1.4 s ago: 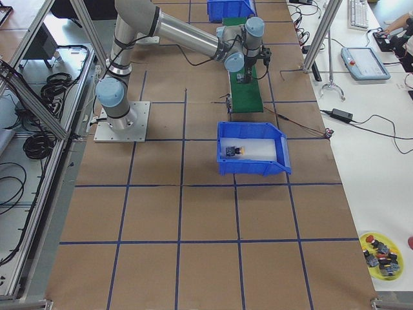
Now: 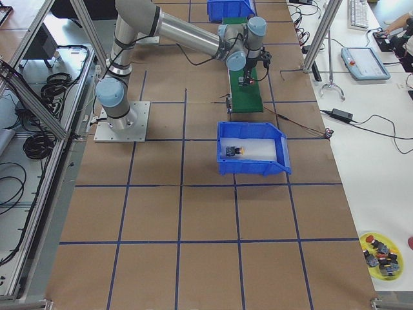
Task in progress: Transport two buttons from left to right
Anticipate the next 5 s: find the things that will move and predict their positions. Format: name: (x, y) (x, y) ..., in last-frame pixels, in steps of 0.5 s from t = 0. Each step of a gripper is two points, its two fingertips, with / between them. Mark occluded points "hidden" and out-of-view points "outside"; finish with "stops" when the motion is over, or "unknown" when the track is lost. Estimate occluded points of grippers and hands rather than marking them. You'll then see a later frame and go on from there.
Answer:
red-capped push button: (247, 81) (251, 99) (256, 118) (261, 136) (262, 144) (260, 146) (257, 149) stops
robot's right gripper: (245, 80)/(245, 85) (251, 83)/(251, 89) (256, 111)/(257, 119) (262, 136)/(263, 144) (259, 145)/(260, 152) (255, 147)/(257, 155) (254, 144)/(256, 155) (256, 139)/(259, 155) (261, 126)/(264, 142) (253, 84)/(255, 99) (232, 47)/(230, 60)

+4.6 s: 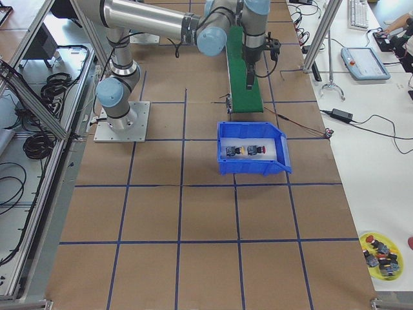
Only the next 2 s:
robot's right gripper: (248, 73)/(248, 87) (228, 43)/(225, 55) (223, 39)/(221, 52) stops

